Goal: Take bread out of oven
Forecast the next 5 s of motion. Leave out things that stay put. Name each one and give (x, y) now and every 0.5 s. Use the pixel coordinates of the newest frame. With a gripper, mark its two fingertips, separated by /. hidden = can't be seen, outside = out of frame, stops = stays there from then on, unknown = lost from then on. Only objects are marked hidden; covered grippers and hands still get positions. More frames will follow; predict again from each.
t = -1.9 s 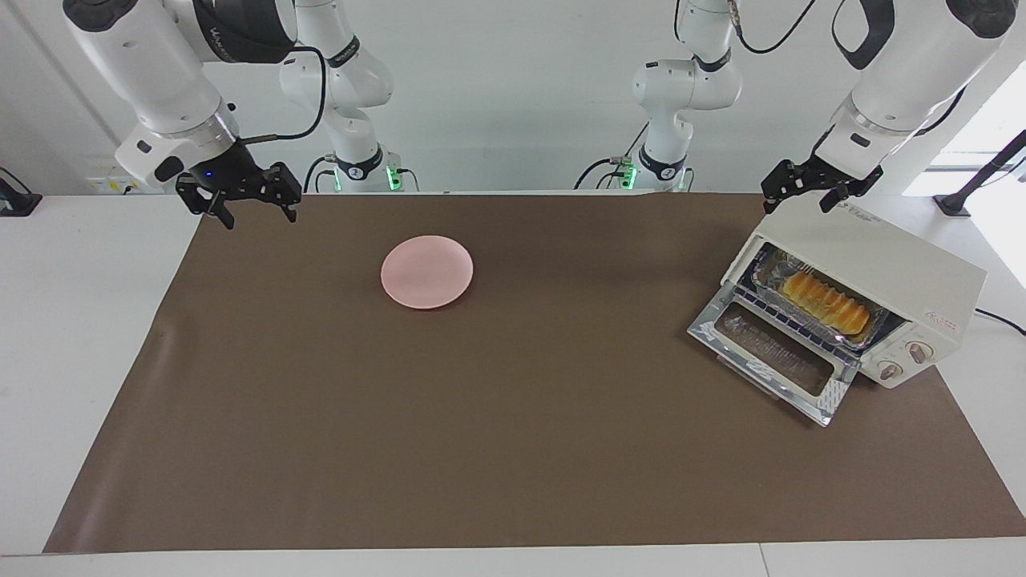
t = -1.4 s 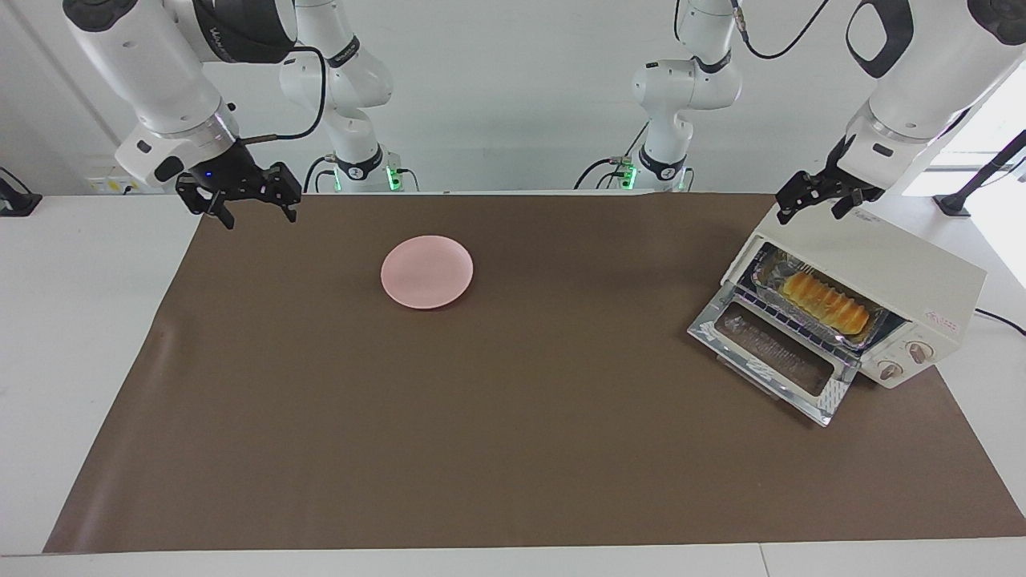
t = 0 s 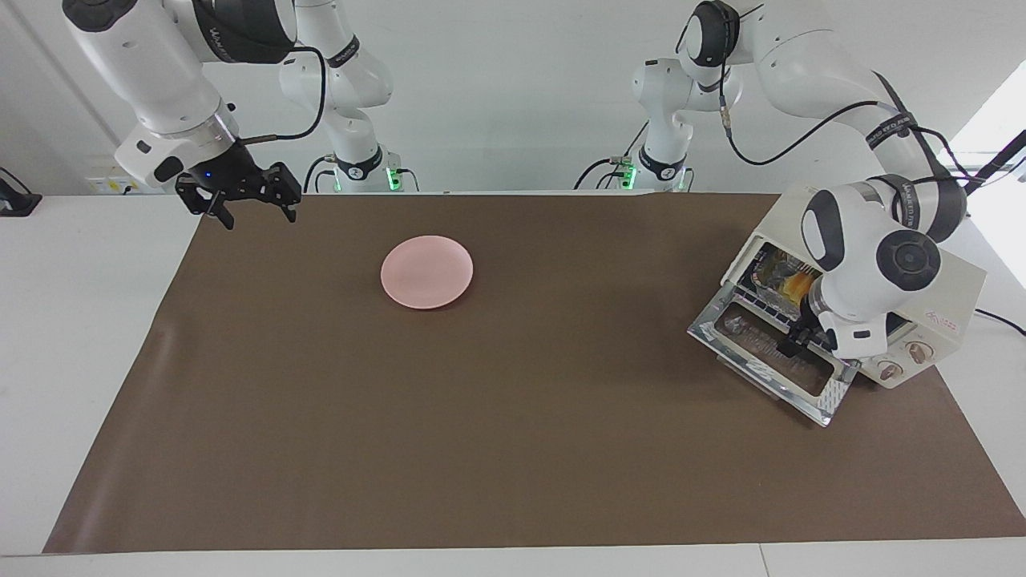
foil tray: (818, 300) (818, 300) (804, 311) (733, 345) (610, 335) stops
yellow ridged bread: (826, 303) (826, 303) (813, 316) (740, 355) (608, 346) stops
robot's left gripper: (785, 346)/(812, 310) (771, 334)/(790, 311) (782, 325)/(782, 324) (685, 349)/(685, 348) (560, 326)/(560, 326) (566, 329)/(579, 328) (671, 312)/(718, 297) (784, 246)/(831, 234) (796, 222)/(843, 213) (777, 206)/(825, 199) (775, 212)/(824, 206)
robot's right gripper: (233, 224)/(291, 218) (233, 224)/(291, 218) (233, 224)/(291, 218) (233, 224)/(291, 218) (232, 224)/(289, 218) (229, 224)/(286, 218) (241, 224)/(298, 219) (353, 249)/(407, 248) (458, 290)/(507, 293) (517, 327)/(563, 333) (544, 329)/(588, 333)

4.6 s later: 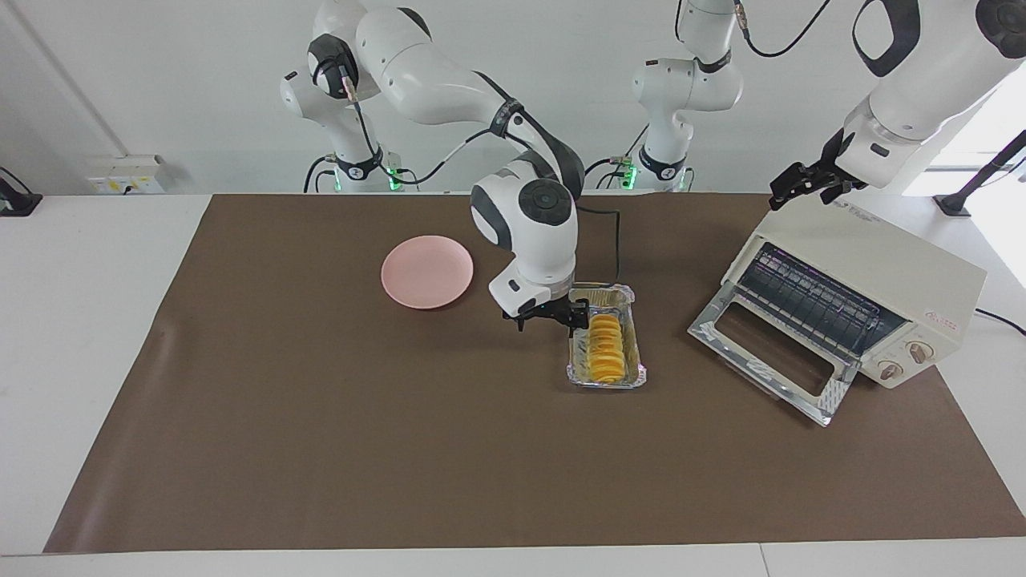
foil tray: (604, 337) (604, 337) (603, 337) (594, 341) (566, 351) (499, 372) (432, 395) (420, 397) stops
yellow ridged bread: (604, 348) (604, 348) (604, 348) (596, 352) (567, 362) (500, 382) (437, 407) (428, 409) stops
robot's right gripper: (522, 328)/(568, 334) (545, 329)/(588, 333) (556, 339)/(570, 341) (565, 342)/(566, 342) (529, 351)/(530, 351) (468, 365)/(469, 365) (385, 402)/(386, 402) (384, 399)/(387, 398) (360, 378)/(399, 375) (387, 375)/(436, 374) (390, 389)/(438, 388)

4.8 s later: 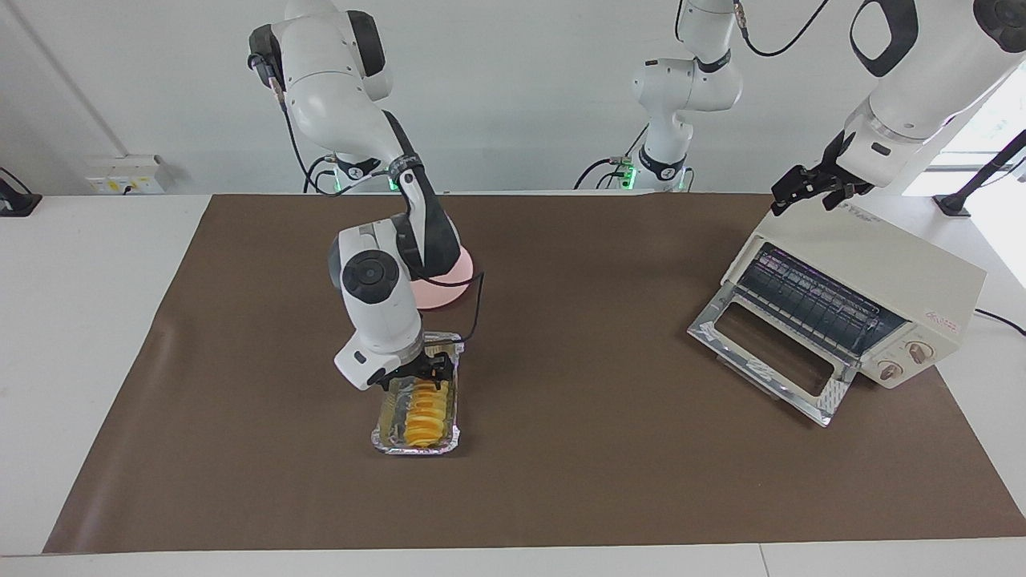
yellow ridged bread: (426, 406) (426, 406) (424, 407) (421, 407) (408, 402) (401, 371) (419, 284) (425, 270) (432, 277) stops
robot's right gripper: (389, 387)/(436, 386) (393, 393)/(440, 392) (402, 396)/(436, 395) (416, 398)/(421, 397) (406, 391)/(410, 391) (399, 355)/(404, 355) (419, 270)/(424, 270) (422, 253)/(426, 253) (433, 268)/(437, 268) (431, 268)/(448, 267) (402, 258)/(447, 257)

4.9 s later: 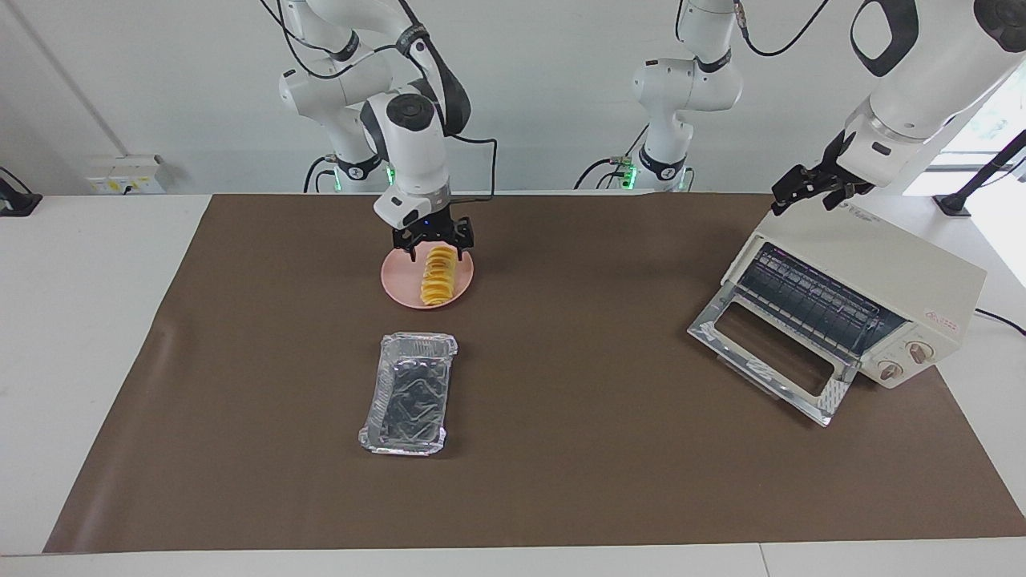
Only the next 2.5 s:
robot's right gripper: (415, 260)/(457, 259) (289, 258)/(343, 249) (252, 209)/(308, 199) (242, 220)/(299, 212) stops

